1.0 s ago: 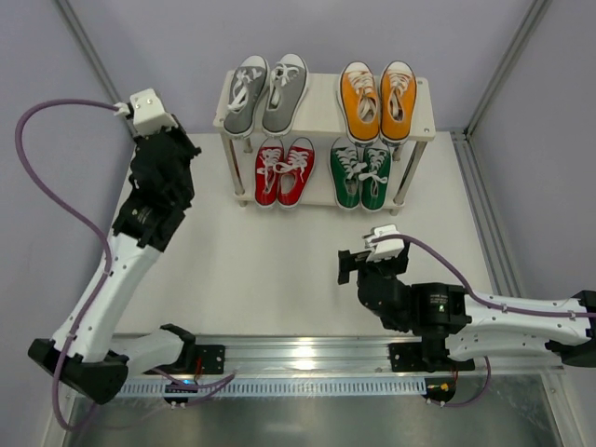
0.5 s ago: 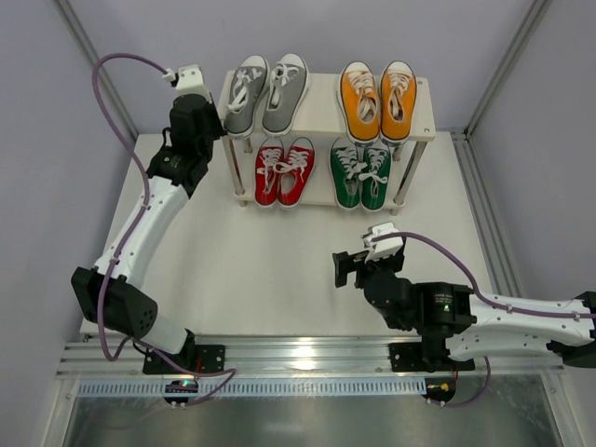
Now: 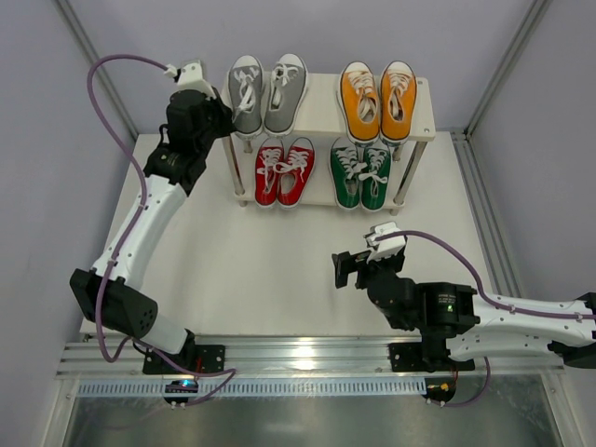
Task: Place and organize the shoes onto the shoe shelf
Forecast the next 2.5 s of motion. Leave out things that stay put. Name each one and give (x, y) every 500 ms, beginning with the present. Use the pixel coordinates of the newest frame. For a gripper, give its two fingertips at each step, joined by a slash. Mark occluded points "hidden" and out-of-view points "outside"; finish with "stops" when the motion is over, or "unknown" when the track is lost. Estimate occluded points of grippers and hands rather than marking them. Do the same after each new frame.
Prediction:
robot's left gripper: (232, 111)/(232, 111) (197, 132)/(232, 124) (217, 233)/(247, 229) (249, 276)/(269, 269) (265, 297)/(285, 293) (268, 295)/(287, 292)
robot's right gripper: (334, 254)/(371, 243) (338, 254)/(375, 244) (364, 195)/(403, 190) (323, 196)/(361, 186) (323, 200)/(359, 190) (320, 202)/(354, 190)

